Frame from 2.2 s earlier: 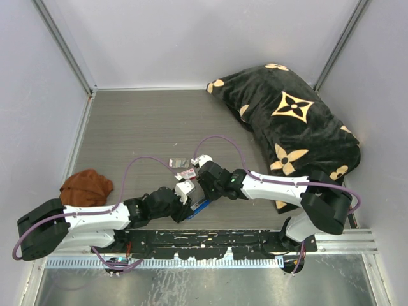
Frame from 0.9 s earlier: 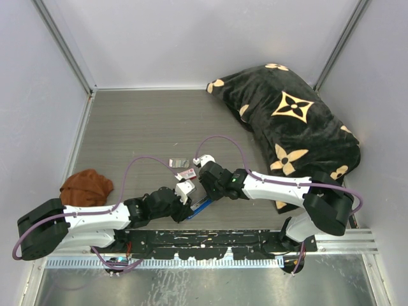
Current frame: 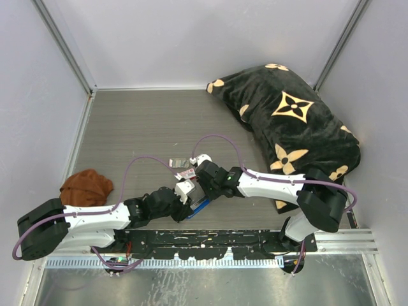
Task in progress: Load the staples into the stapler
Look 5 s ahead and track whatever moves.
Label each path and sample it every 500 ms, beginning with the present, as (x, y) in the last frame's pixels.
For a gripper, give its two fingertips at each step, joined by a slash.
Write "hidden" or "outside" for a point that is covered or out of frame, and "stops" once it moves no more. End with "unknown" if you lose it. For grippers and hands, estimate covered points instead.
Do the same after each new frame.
robot's left gripper: (191, 208)/(193, 211) (191, 207)/(193, 210) (190, 207)/(193, 210) (190, 207)/(193, 210) (191, 206)/(193, 209) (191, 207)/(193, 209) (189, 203)/(195, 210) (174, 193)/(186, 200) (163, 187)/(175, 187) (160, 187)/(173, 189) (170, 190)/(178, 192)
robot's right gripper: (207, 194)/(211, 191) (207, 194)/(211, 191) (200, 199)/(204, 196) (200, 199)/(204, 196) (200, 197)/(204, 194) (199, 197)/(203, 193) (199, 195)/(203, 193) (202, 190)/(207, 188) (193, 192)/(197, 190) (184, 189)/(190, 187) (193, 181)/(203, 178)

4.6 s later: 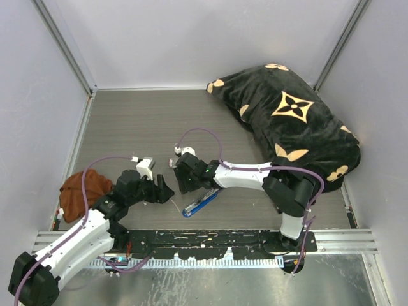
robot's left gripper: (161, 189)/(173, 192) (176, 194)/(183, 198) (179, 190)/(187, 195) (184, 189)/(188, 192) (187, 190)/(189, 192) (194, 184)/(195, 186) (198, 194)/(198, 195) (198, 196)/(198, 197) (197, 196)/(197, 197) (194, 191)/(197, 200) (183, 188)/(193, 193)
robot's right gripper: (182, 188)/(191, 184) (200, 177)/(210, 174) (204, 177)/(213, 175) (204, 177)/(213, 176) (206, 175)/(214, 174) (207, 177)/(216, 173) (201, 193)/(205, 185) (198, 196)/(198, 192) (198, 198)/(198, 196) (198, 197)/(198, 196) (204, 194)/(205, 193)

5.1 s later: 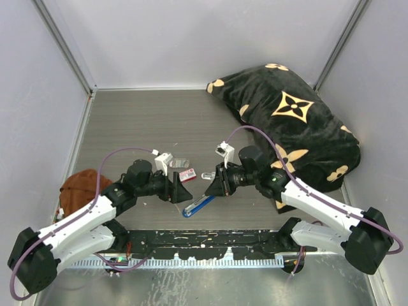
blue stapler: (210, 194) (210, 194) (210, 194) (210, 193) (207, 183) (207, 181) (207, 181) (214, 180) (220, 179) stops
small white stapler piece: (214, 175) (214, 175) hidden hidden hidden hidden (201, 161) stops
robot's left gripper: (182, 192)/(192, 196) (190, 196)/(201, 200) (209, 188)/(223, 195) (216, 183)/(222, 186) (208, 170)/(213, 171) (199, 174)/(217, 174) (187, 204)/(204, 202) (206, 209)/(222, 208) (223, 200)/(237, 204) (170, 159)/(187, 159) (156, 173)/(174, 172)
robot's right gripper: (206, 193)/(207, 192) (227, 182)/(230, 182) (238, 177)/(241, 177) (243, 175)/(246, 175) (242, 176)/(246, 175) (241, 176)/(244, 176) (240, 176)/(243, 176) (239, 177)/(242, 176) (243, 173)/(247, 173) (235, 183)/(238, 182) (228, 189)/(232, 188)

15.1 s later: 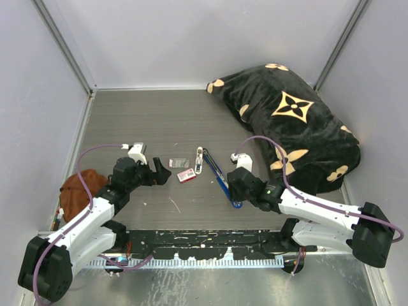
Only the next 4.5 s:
robot's left gripper: (152, 171)/(170, 172) (152, 171)/(170, 171) (152, 171)/(170, 171) (151, 170)/(169, 171) (149, 170)/(168, 170) (141, 167)/(161, 165) (146, 163)/(164, 159) (175, 161)/(183, 159) (180, 161)/(186, 160) (180, 163)/(185, 161)
robot's right gripper: (229, 192)/(236, 190) (228, 194)/(235, 194) (229, 194)/(235, 194) (227, 191)/(233, 191) (223, 186)/(233, 184) (213, 178)/(225, 173) (199, 162)/(212, 158) (216, 159)/(229, 157) (222, 160)/(234, 159) (223, 161)/(235, 159)

